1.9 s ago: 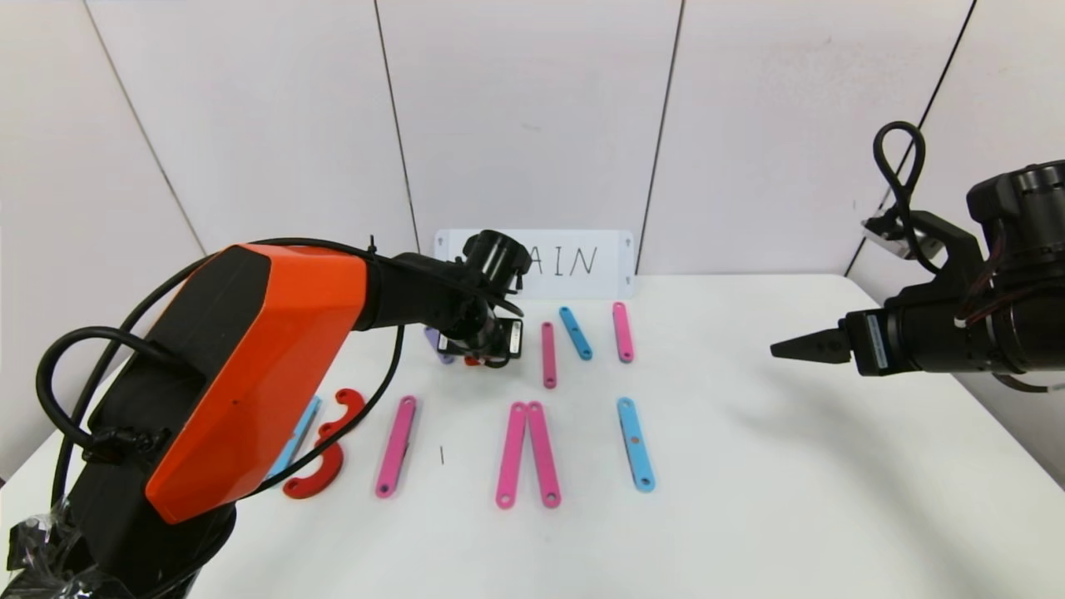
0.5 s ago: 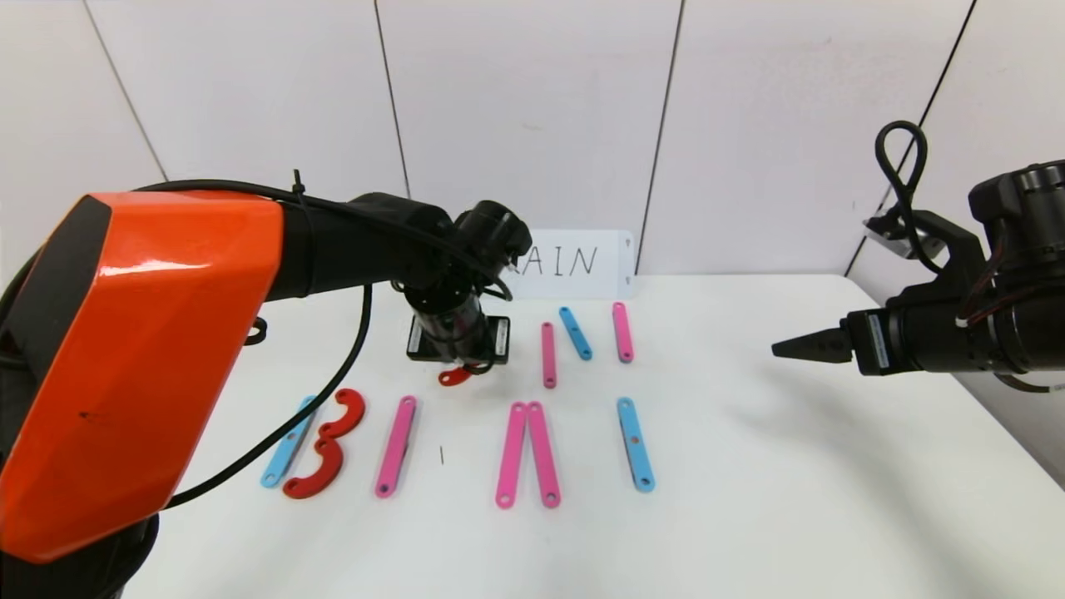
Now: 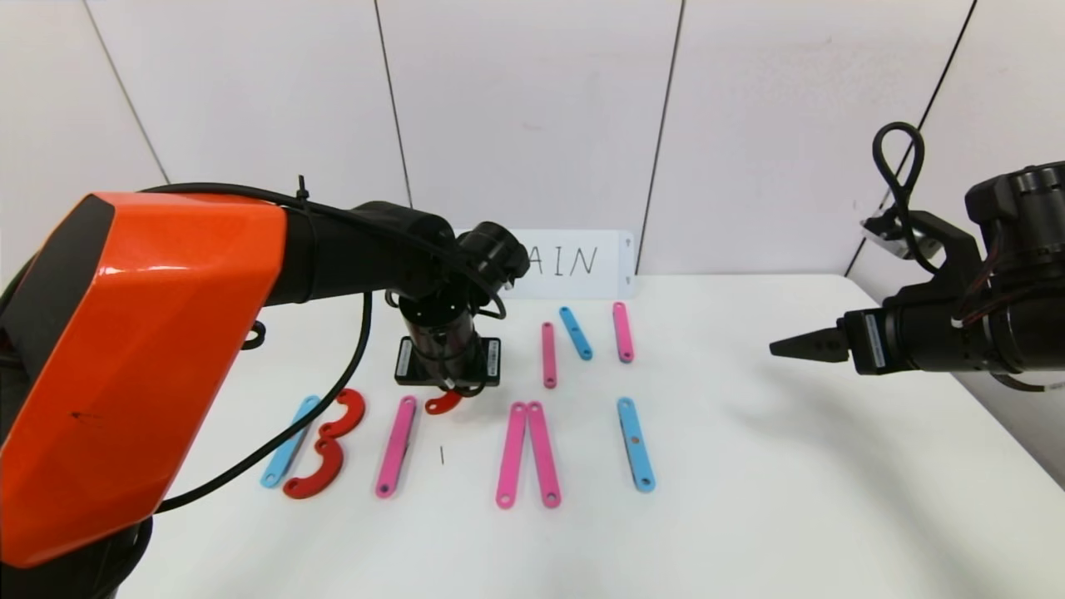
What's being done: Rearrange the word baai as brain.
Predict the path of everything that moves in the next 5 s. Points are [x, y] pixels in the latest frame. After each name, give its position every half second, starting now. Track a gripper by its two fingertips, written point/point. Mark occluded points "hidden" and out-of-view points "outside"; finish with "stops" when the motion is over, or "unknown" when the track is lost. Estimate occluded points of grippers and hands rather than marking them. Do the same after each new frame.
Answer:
robot's left gripper: [450, 383]/[461, 383] [439, 400]/[451, 401] [443, 398]/[454, 399] [443, 402]/[454, 403] [442, 404]/[453, 404] [441, 406]/[452, 406] [424, 400]/[476, 401] [421, 385]/[494, 385] [414, 351]/[482, 345] [405, 349]/[470, 343] [400, 346]/[464, 337]

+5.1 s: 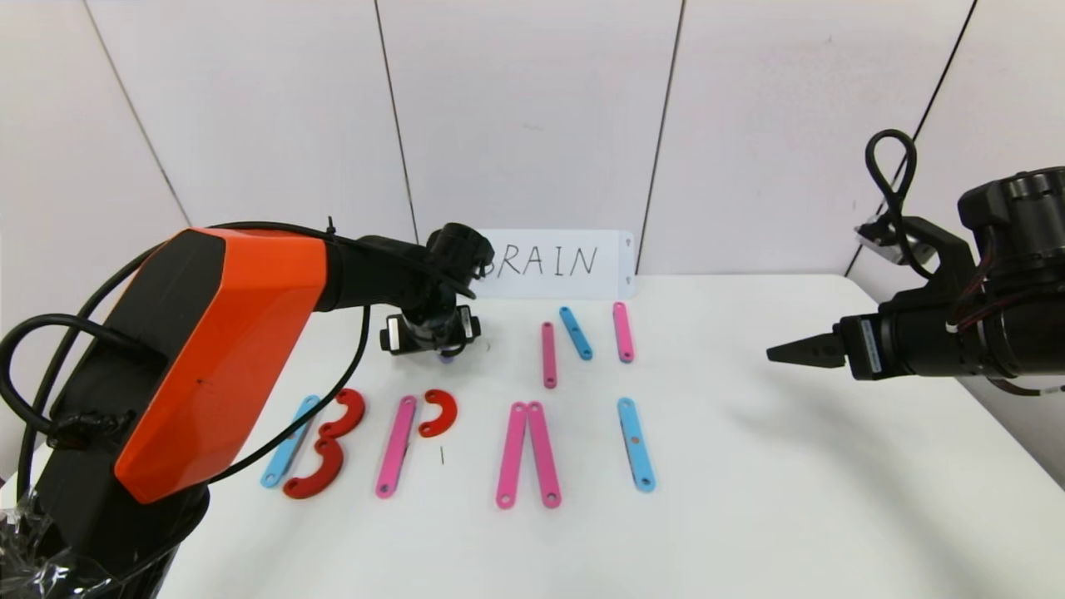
purple strip: [439, 343] [439, 343] [434, 343] [430, 340] [428, 345] [426, 354] [426, 394] [429, 429] [429, 452] [429, 466] [430, 472]
robot's left gripper: [399, 345]/[463, 336] [399, 346]/[458, 336] [420, 344]/[439, 341] [425, 342]/[433, 340] [418, 326]/[427, 323] [418, 352]/[428, 349] [419, 392]/[431, 388] [422, 423]/[434, 419] [423, 447]/[435, 444] [419, 460]/[432, 456] [420, 468]/[432, 464]

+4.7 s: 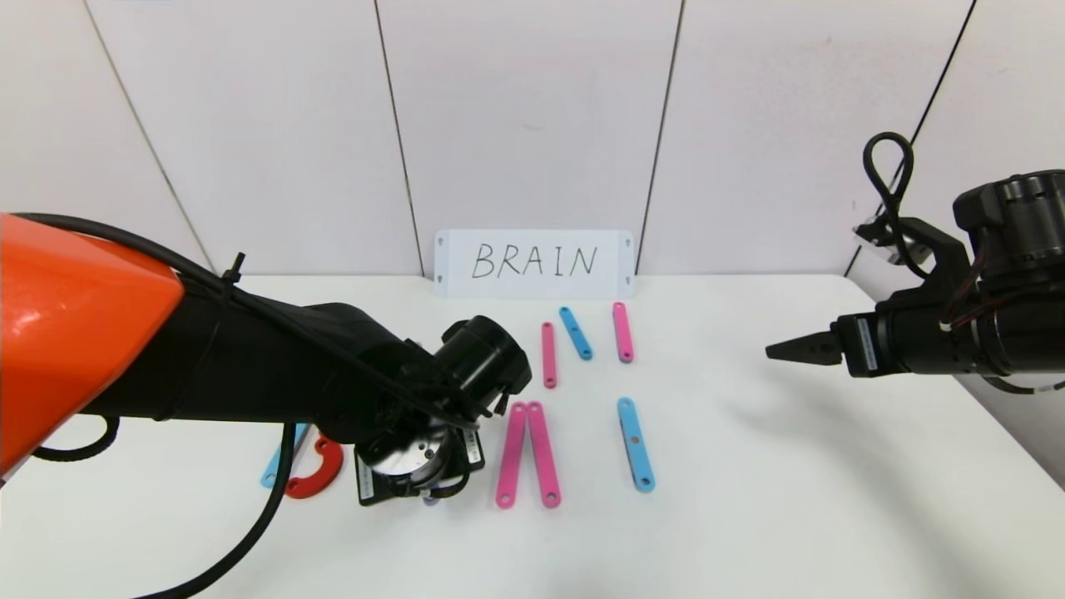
purple strip: [429, 471] [430, 473] [431, 475] [435, 475] [445, 471] [452, 470] [450, 473] [447, 475] [440, 476] stops
robot's left gripper: [420, 464]/[432, 461] [421, 469]/[433, 466] [420, 471]/[432, 468] [419, 471]/[432, 467] [401, 475]/[456, 458] [388, 478]/[472, 454] [386, 481]/[471, 459] [373, 481]/[462, 468] [360, 482]/[449, 471] [351, 478]/[440, 461] [342, 471]/[432, 448]

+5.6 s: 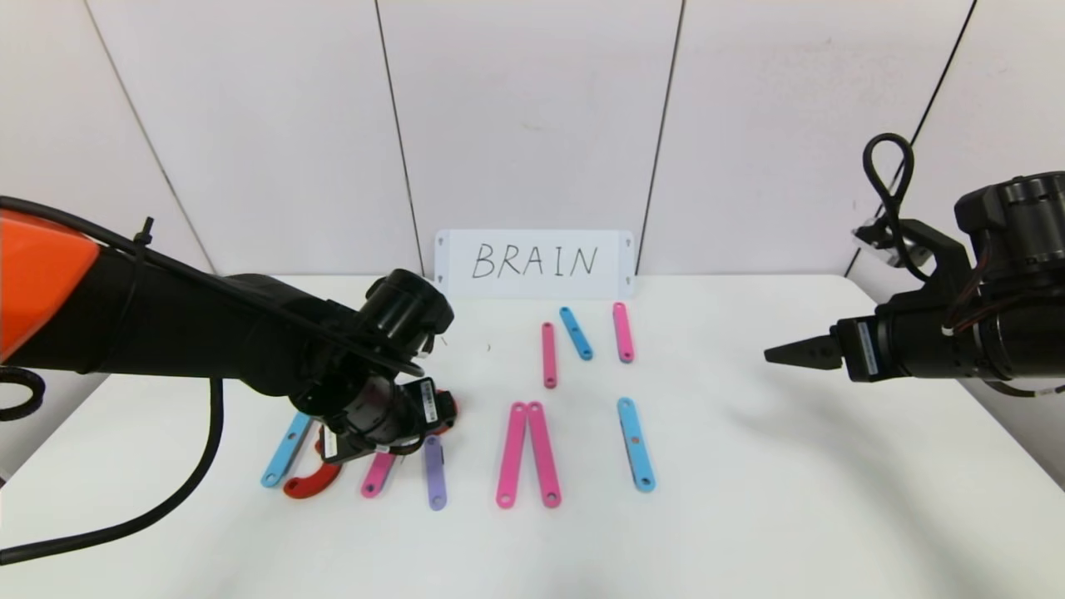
robot's left gripper: [358, 448]/[441, 423] [359, 443]/[439, 417] [375, 449]/[453, 422] [378, 447]/[456, 421] [381, 445]/[459, 419] [361, 448]/[443, 434] [359, 454]/[441, 444] [355, 455]/[437, 447] [345, 454]/[428, 447] [348, 437]/[431, 429] [364, 381]/[445, 378]

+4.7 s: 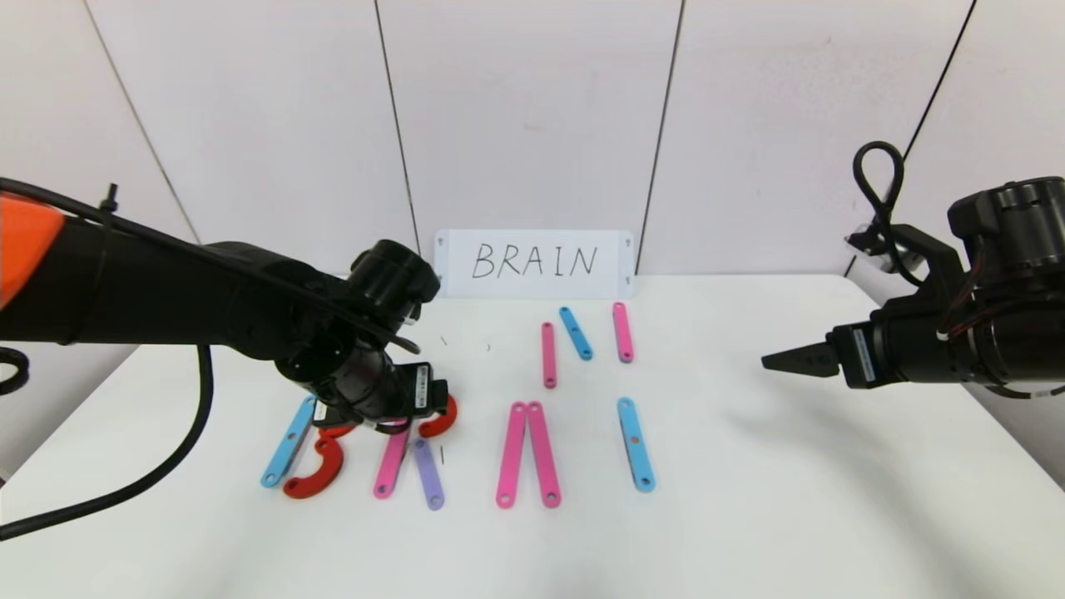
robot's left gripper: [352, 420]/[435, 413] [357, 359]/[436, 359] [318, 309]/[390, 305] [303, 292]/[375, 289] [304, 294]/[376, 292] [307, 299]/[378, 297] [313, 303]/[384, 302] [317, 306]/[387, 305] stops
robot's right gripper: [765, 354]/[828, 344] [748, 327]/[810, 312] [702, 295]/[764, 278] [602, 311]/[665, 294] [546, 333]/[609, 321] [518, 348]/[581, 336] [509, 350]/[571, 341] [505, 354]/[567, 345] [513, 354]/[556, 348] [534, 349]/[542, 348] [536, 345]/[544, 344]

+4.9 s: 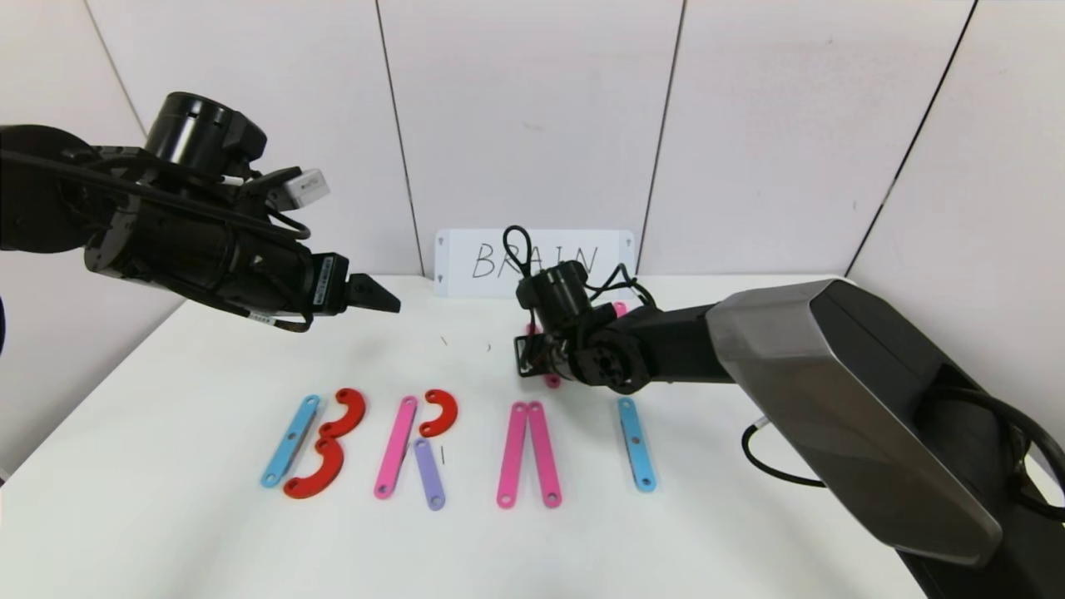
dark pink strip: [543, 354] [556, 350] [596, 347] [650, 380] [687, 417] [695, 428] [696, 432] stops
robot's right gripper: [534, 348]/[543, 347] [549, 342]/[558, 341] [586, 335]/[594, 334] [642, 370]/[652, 369] [678, 412]/[689, 412] [682, 418]/[693, 418] [684, 422]/[695, 423] [678, 427]/[703, 428] [660, 417]/[733, 420] [634, 366]/[706, 361] [585, 314]/[650, 303]

